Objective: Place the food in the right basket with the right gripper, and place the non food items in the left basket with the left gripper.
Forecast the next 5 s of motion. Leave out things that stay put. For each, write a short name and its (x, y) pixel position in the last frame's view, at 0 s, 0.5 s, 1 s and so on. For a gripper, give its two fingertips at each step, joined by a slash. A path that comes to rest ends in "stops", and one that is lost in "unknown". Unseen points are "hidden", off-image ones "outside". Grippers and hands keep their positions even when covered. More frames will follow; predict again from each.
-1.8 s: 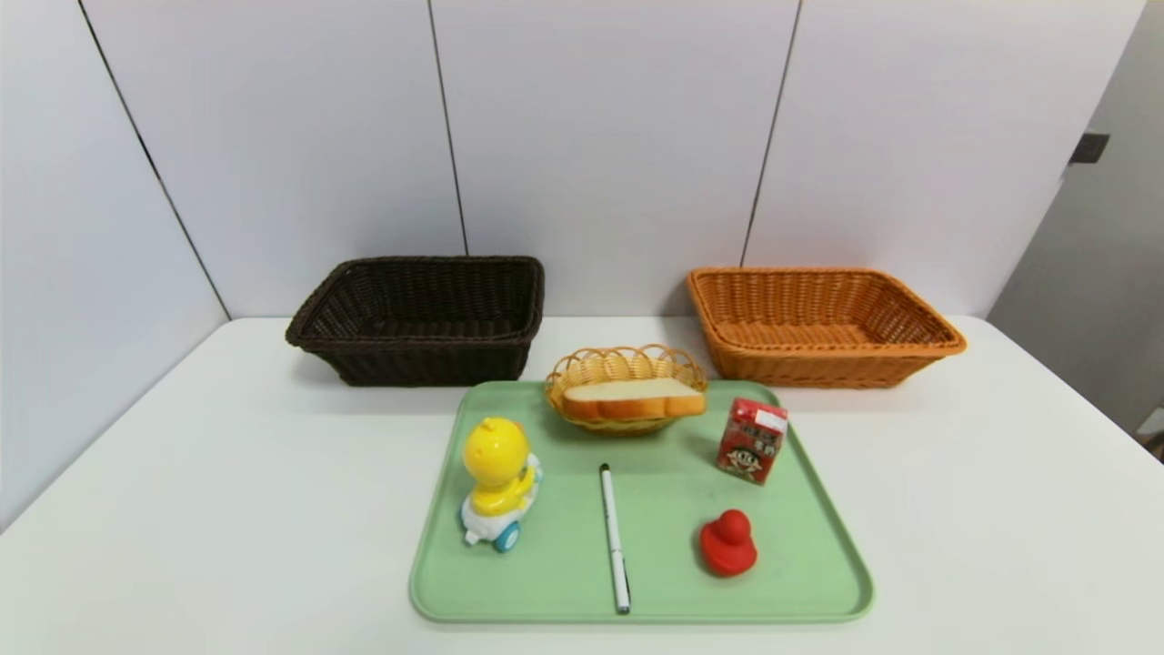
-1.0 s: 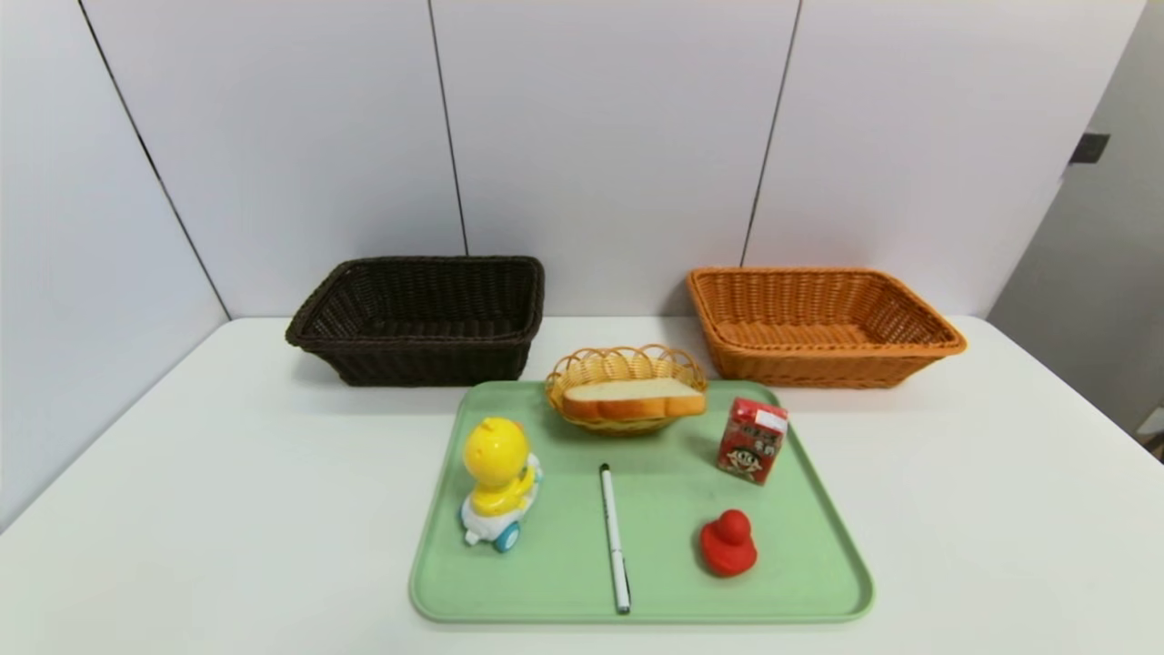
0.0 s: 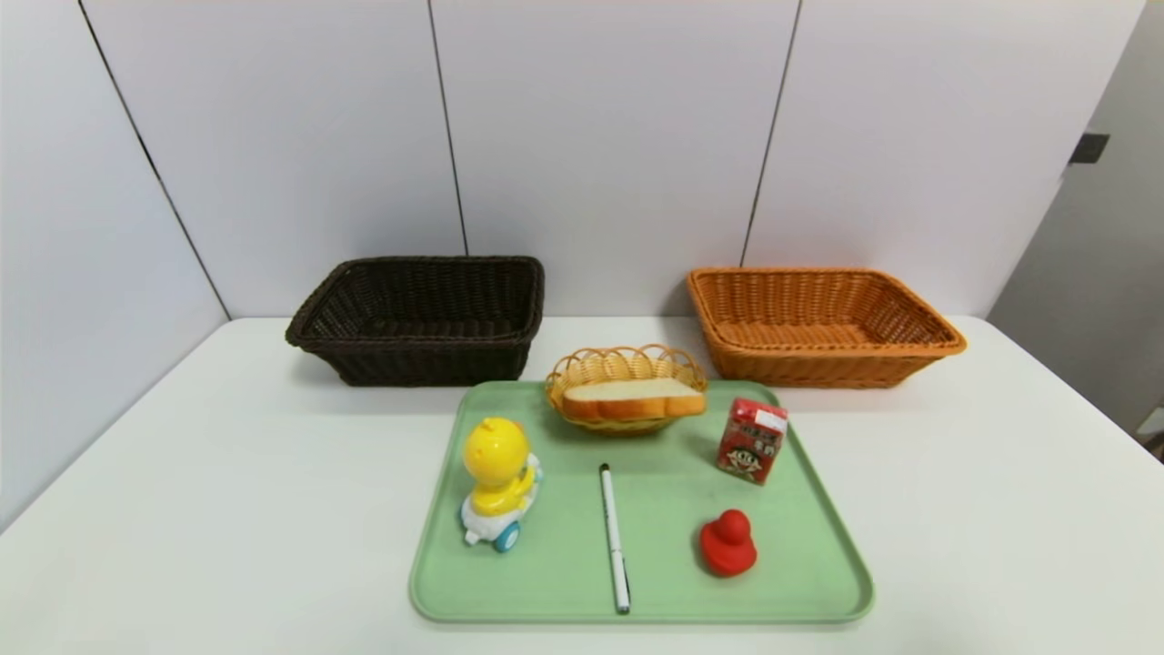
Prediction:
red drink carton: (751, 440) (751, 440) (751, 440) (751, 440) (751, 440) (751, 440) (751, 440) (751, 440) (753, 435) (757, 418) (795, 331)
robot's left gripper: outside outside outside/(69, 414) (61, 428)/(175, 438) (124, 424)/(229, 440) (165, 427)/(264, 446) (188, 419)/(285, 433) (212, 414)/(306, 423) (225, 419)/(318, 428) (228, 421)/(320, 428) (237, 412)/(329, 420)
robot's right gripper: outside outside (975, 434)/(1041, 445) (850, 464)/(911, 413) (800, 447)/(857, 390) (778, 437)/(834, 385) (751, 454)/(803, 405) (727, 452)/(776, 406) (724, 430)/(752, 404) (729, 407)/(739, 398) (755, 337)/(767, 329)

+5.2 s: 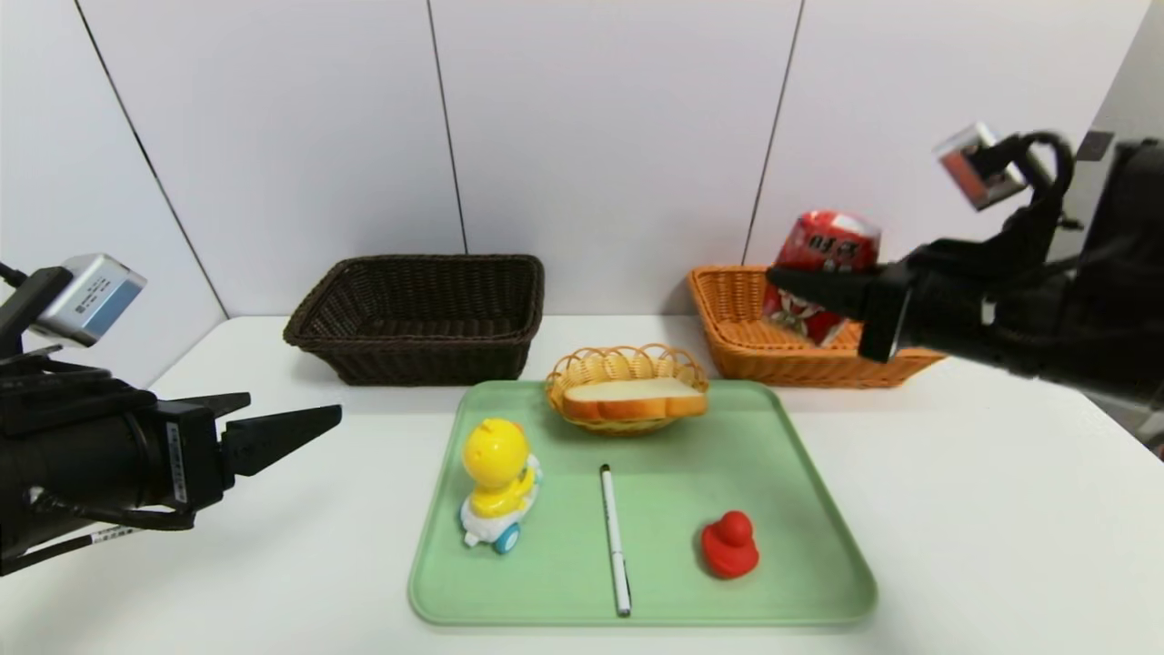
red drink carton: (820, 277) (894, 148) (860, 215) (843, 243) (838, 285) (828, 333) (804, 334) (788, 335) stops
robot's left gripper: (242, 404)/(332, 411) (253, 375)/(343, 376) (285, 345)/(375, 340) (349, 332)/(436, 326) (352, 339)/(439, 334) (346, 338)/(435, 333) (355, 358)/(447, 359) (371, 416)/(471, 428) (407, 451)/(501, 481) (427, 494)/(520, 538) (430, 503)/(521, 558)
robot's right gripper: (790, 261)/(802, 256) (878, 137)/(891, 142) (854, 206)/(866, 209) (837, 236)/(850, 239) (827, 258)/(841, 260) (810, 261)/(855, 268) (823, 211)/(885, 221) (897, 187)/(971, 224) (966, 200)/(1046, 246) (989, 201)/(1063, 252) (994, 201)/(1068, 251)

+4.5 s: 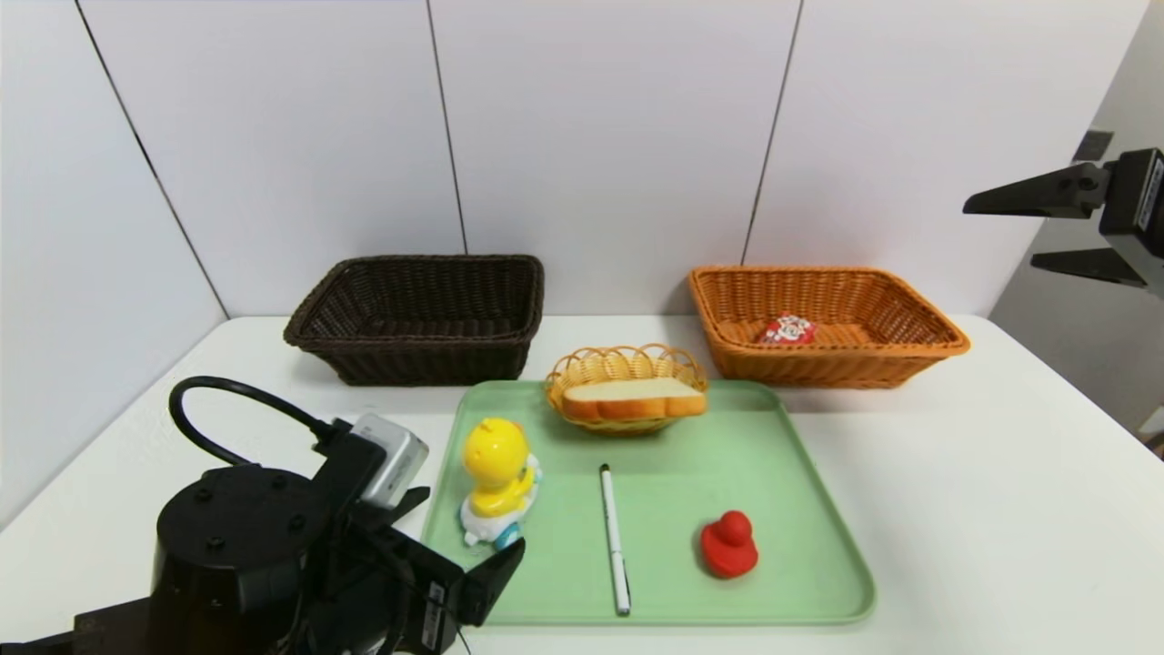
yellow duck toy on wheels: (498, 484) (498, 484) (498, 484) (498, 484) (498, 484) (498, 484) (498, 484) (498, 482) (498, 478) (498, 474) (484, 442)
robot's left gripper: (428, 497)/(520, 543) (430, 503)/(521, 558) (455, 485)/(544, 539) (472, 467)/(560, 510) (472, 480)/(558, 523) (466, 471)/(552, 509) (478, 459)/(563, 493) (484, 458)/(567, 490) (502, 469)/(545, 486) (500, 461)/(542, 478) (485, 436)/(530, 452)
robot's right gripper: (990, 201)/(1063, 252) (995, 201)/(1069, 251) (1012, 205)/(1084, 258) (1037, 208)/(1109, 257) (1056, 222)/(1125, 264) (1071, 261)/(1137, 297) (1091, 296)/(1156, 325) (1109, 315)/outside (1114, 314)/outside (1115, 331)/outside (1116, 337)/outside

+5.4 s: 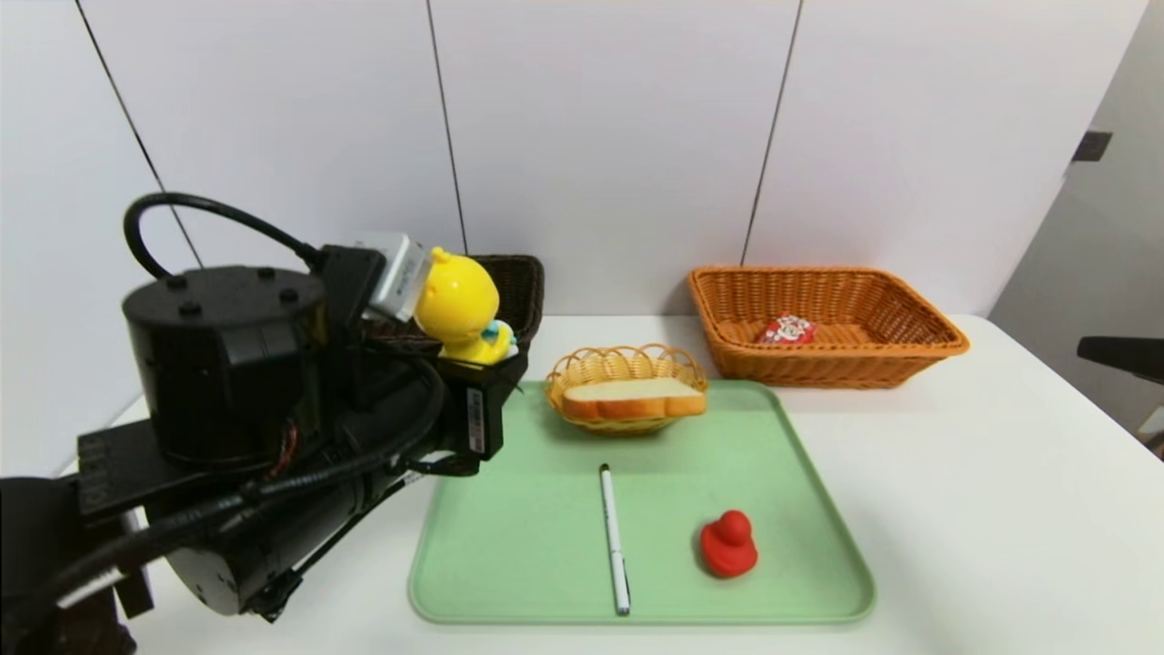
yellow duck toy on wheels: (464, 329) (378, 234) (351, 198) (371, 242) (378, 267) (381, 274) (395, 301) stops
robot's left gripper: (471, 349)/(522, 359) (381, 254)/(430, 252) (362, 231)/(404, 226) (374, 266)/(412, 262) (378, 287)/(413, 283) (379, 293)/(413, 290) (376, 300)/(424, 295) (363, 264)/(426, 258) (294, 232)/(382, 224) (233, 314)/(335, 300) (220, 316)/(325, 301)
robot's right gripper: (1115, 339)/outside (1103, 336)/outside (1090, 335)/(1158, 357) (1086, 339)/(1154, 361) (1076, 339)/(1146, 361) (1063, 338)/(1135, 359) (1059, 340)/(1132, 361) (1076, 288)/(1142, 327) (994, 220)/(1030, 355) (791, 286)/(821, 434) (744, 340)/(759, 473)

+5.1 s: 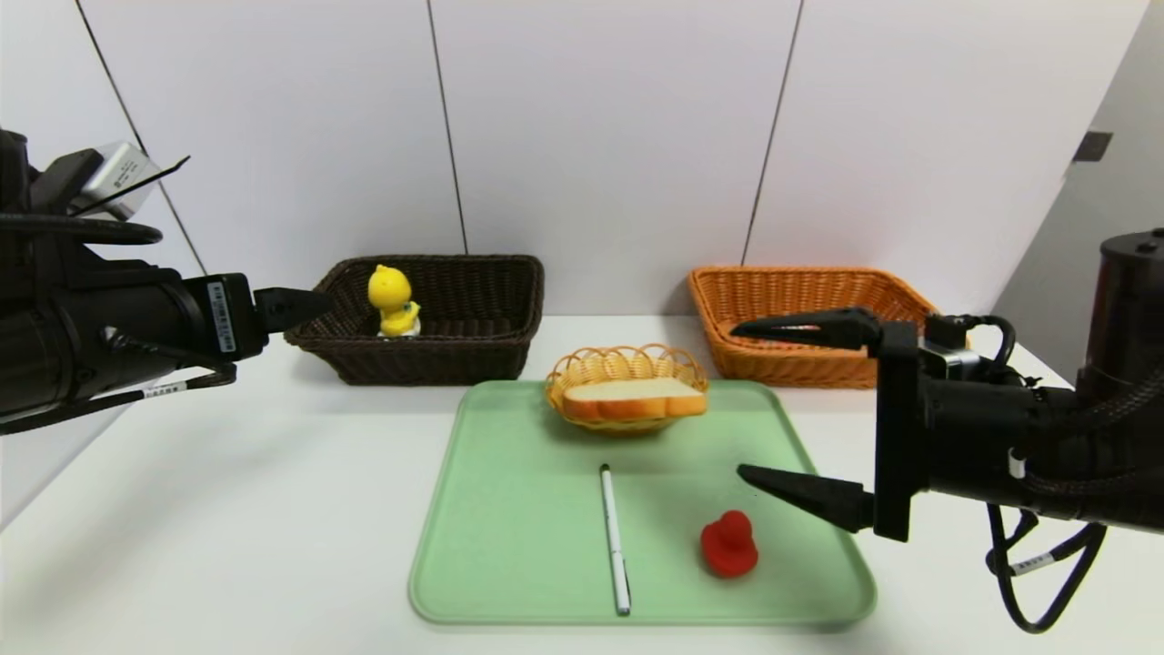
robot's left gripper: (221, 316)/(326, 301) (227, 323)/(330, 309) (230, 337)/(332, 323) (230, 346)/(333, 332) (232, 347)/(334, 334) (236, 345)/(337, 332) (236, 348)/(337, 333) (239, 350)/(339, 336) (241, 352)/(341, 338) stops
robot's right gripper: (746, 323)/(750, 453) (729, 319)/(725, 433) (697, 329)/(694, 434) (685, 328)/(680, 426) (681, 317)/(675, 411) (681, 304)/(671, 397) (676, 316)/(669, 406) (676, 309)/(668, 401) (680, 305)/(671, 397) (674, 310)/(667, 400) (667, 305)/(664, 395)

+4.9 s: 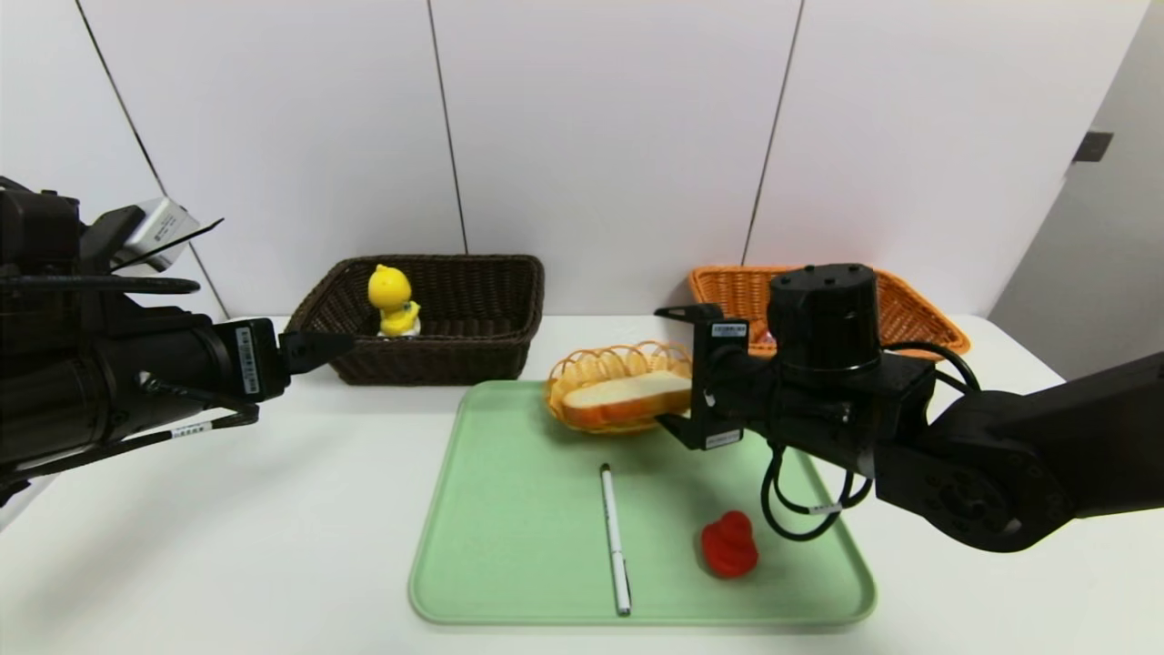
slice of bread: (629, 397) (629, 386) (624, 359) (618, 330) (674, 289) (786, 236) (796, 252) (799, 273) (801, 293) (795, 307) (795, 311)
robot's left gripper: (249, 355)/(346, 341) (249, 356)/(346, 341) (244, 343)/(340, 327) (242, 341)/(339, 324) (239, 320)/(335, 302) (239, 318)/(336, 299) (246, 321)/(341, 302) (247, 322)/(341, 302) (247, 323)/(341, 302) (246, 320)/(340, 299) (239, 311)/(335, 289)
robot's right gripper: (668, 306)/(664, 396) (669, 321)/(666, 383) (666, 352)/(666, 358) (667, 341)/(666, 347) (723, 225)/(721, 233) (850, 197)/(850, 205) (888, 224)/(889, 231) (872, 255)/(873, 261) (863, 258)/(866, 275) (863, 236)/(871, 291) (896, 200)/(921, 279)

